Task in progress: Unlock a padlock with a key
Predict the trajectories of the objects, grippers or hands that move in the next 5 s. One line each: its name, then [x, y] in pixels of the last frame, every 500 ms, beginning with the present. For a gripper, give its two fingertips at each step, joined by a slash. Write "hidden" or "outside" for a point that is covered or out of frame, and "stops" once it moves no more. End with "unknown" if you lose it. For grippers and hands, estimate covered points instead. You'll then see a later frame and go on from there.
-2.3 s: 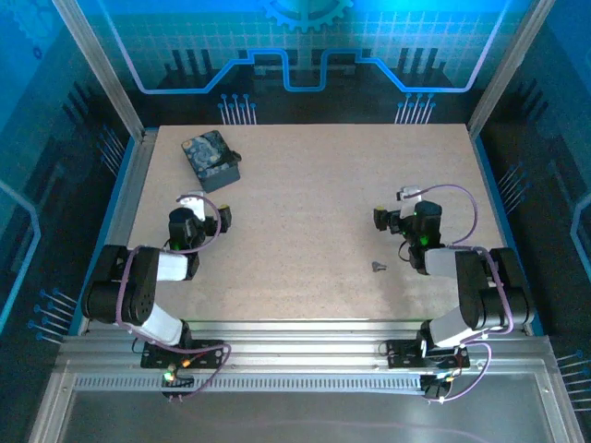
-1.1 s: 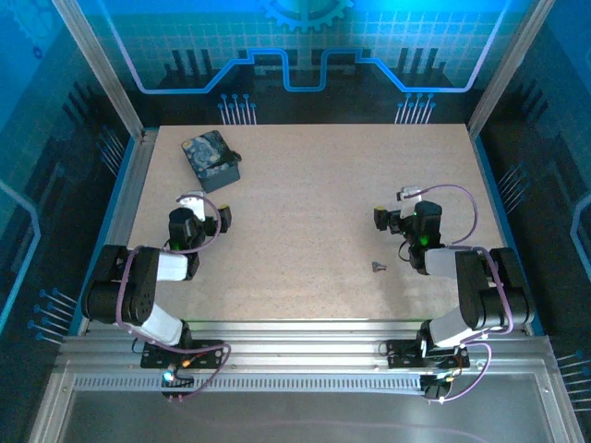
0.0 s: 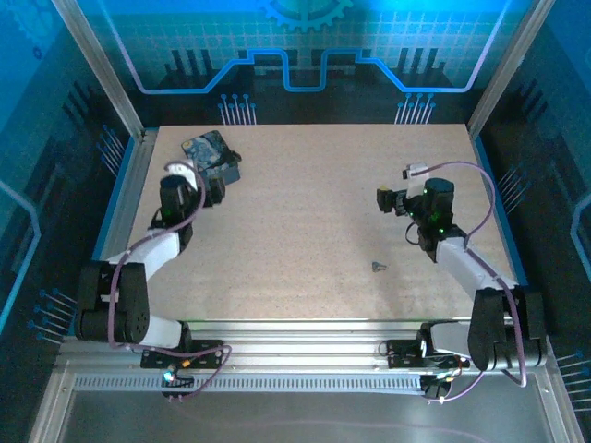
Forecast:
blue patterned box: [211, 161] [211, 161] [211, 161] [253, 172] [285, 197] [279, 198] [275, 196] stops
small black padlock: [235, 157] [235, 157] [235, 157] [278, 173] hidden hidden hidden [293, 214] stops
left gripper: [218, 182]/[218, 186] [214, 172]/[214, 175] [210, 162]/[210, 165] [247, 171]/[247, 174] [271, 188]/[270, 191] [254, 189]/[255, 193] [246, 191]/[247, 195] [255, 204]/[256, 207] [263, 210]/[264, 213] stops
right gripper: [381, 189]/[381, 193] [366, 198]/[366, 201] [350, 206]/[351, 210] [346, 208]/[347, 212] [314, 214]/[315, 218] [282, 218]/[283, 222] [283, 217]/[284, 221] [355, 243]/[358, 250] [373, 260]/[380, 265] [373, 267]/[382, 271] [373, 265]/[380, 267]

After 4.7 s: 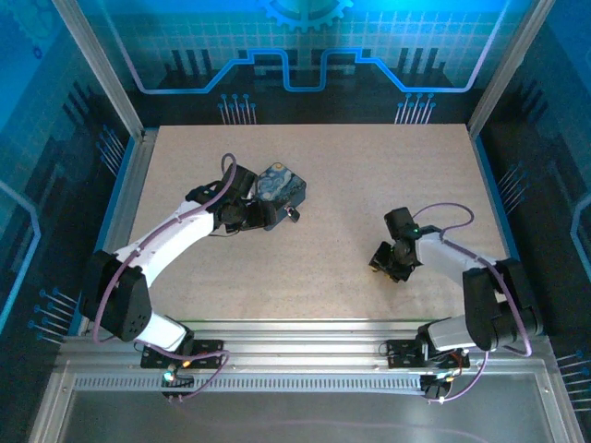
small silver keys on a ring: [379, 267] [378, 264] hidden [355, 244] [350, 256] [351, 257] [351, 257] [351, 257] [349, 257] [341, 257] [338, 254]
right gripper: [373, 269]/[382, 271] [373, 262]/[379, 264] [364, 246]/[368, 249] [356, 239]/[361, 243] [356, 253]/[364, 256] [360, 252]/[375, 256] [350, 255]/[366, 256] [351, 255]/[365, 256] [348, 254]/[361, 256] [340, 252]/[347, 253] [334, 253]/[347, 254]

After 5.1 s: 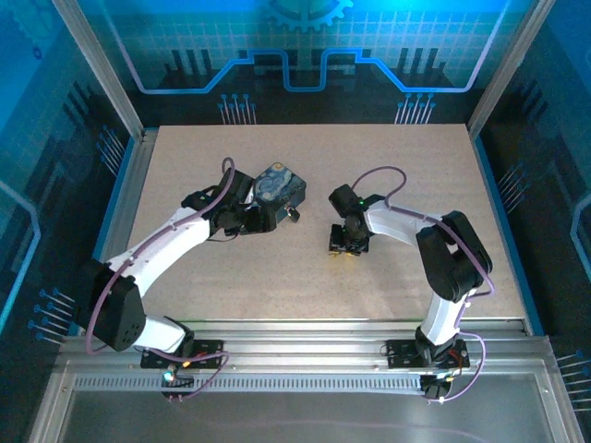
small silver keys on a ring: [337, 254] [337, 253] [337, 245] [336, 238] [333, 230] [319, 222] [307, 218] stops
left gripper: [269, 215]/[270, 219] [266, 214]/[268, 220] [284, 217]/[281, 224] [303, 221]/[295, 228] [318, 223]/[306, 231] [318, 221]/[307, 232] [307, 213]/[298, 228] [306, 211]/[298, 224] [308, 214]/[300, 225] [317, 219]/[310, 228] [316, 219]/[310, 227]
right gripper: [332, 253]/[348, 255] [339, 251]/[344, 252] [338, 242]/[342, 244] [338, 234]/[341, 235] [334, 225]/[337, 227] [320, 216]/[322, 219] [309, 210]/[309, 213] stops

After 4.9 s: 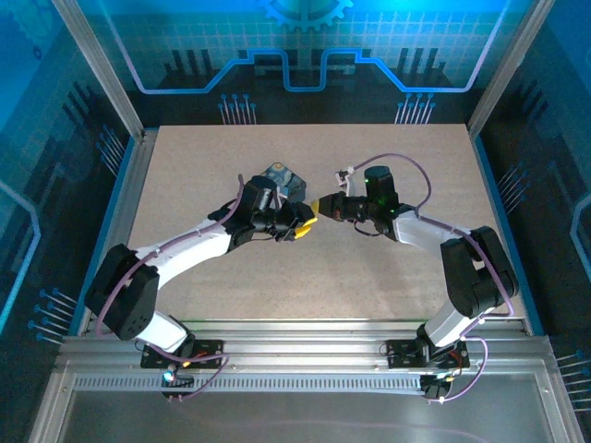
left gripper: [317, 219]/[310, 228] [313, 219]/[309, 224] [310, 220]/[309, 221] [305, 221]/[304, 222] [305, 213]/[305, 215] [306, 206]/[307, 208] [306, 206]/[308, 208] [307, 208]/[309, 210] [307, 210]/[309, 212] [306, 210]/[309, 214] [303, 208]/[308, 217]
right gripper: [310, 206]/[311, 209] [309, 207]/[310, 210] [307, 208]/[307, 211] [308, 208]/[310, 213] [314, 207]/[318, 215] [320, 206]/[326, 217] [320, 206]/[325, 216] [318, 205]/[322, 214] [316, 205]/[318, 212] stops

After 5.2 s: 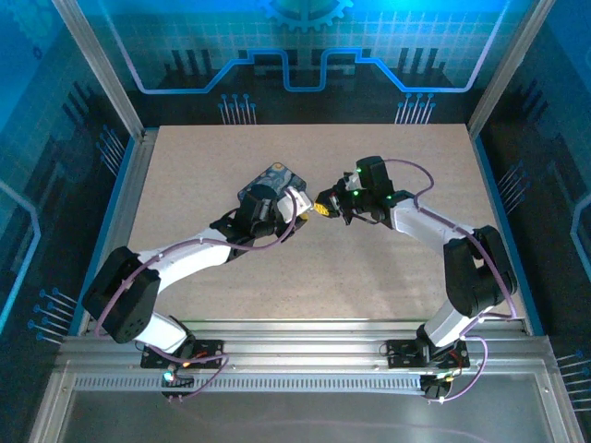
small silver keys on a ring: [313, 211] [316, 209] [314, 207] [309, 204] [303, 204] [301, 203] [298, 205] [302, 210] [306, 215] [309, 221] [310, 221]
left gripper: [301, 207]/[307, 218] [291, 209]/[304, 220] [280, 196]/[293, 206] [298, 195]/[300, 207] [299, 195]/[303, 205] [297, 197]/[301, 206] [294, 197]/[299, 208] [299, 204]/[303, 212] [304, 210]/[306, 216] [309, 217]/[309, 221] [310, 218]/[310, 221]
right gripper: [314, 205]/[315, 208] [319, 204]/[320, 207] [317, 202]/[318, 204] [312, 200]/[313, 202] [306, 201]/[307, 203] [302, 200]/[303, 202] [299, 201]/[300, 204] [303, 204]/[304, 208] [308, 207]/[309, 211] [312, 210]/[313, 215] [309, 213]/[310, 217]

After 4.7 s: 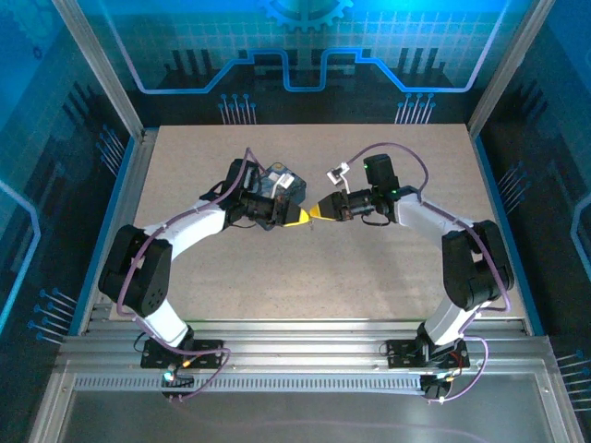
small silver keys on a ring: [310, 221] [309, 221] [310, 221] [310, 223] [309, 224] [309, 221] [309, 221] [309, 221] [311, 220] [323, 217] [337, 212]
right gripper: [309, 212]/[310, 216] [309, 214]/[310, 218] [309, 215]/[309, 218] [309, 217]/[310, 219] [310, 218]/[310, 221] [310, 216]/[310, 219] [309, 215]/[309, 219] [308, 216]/[308, 219] [310, 216]/[310, 219] [324, 214]/[324, 217] [338, 209]/[338, 211]

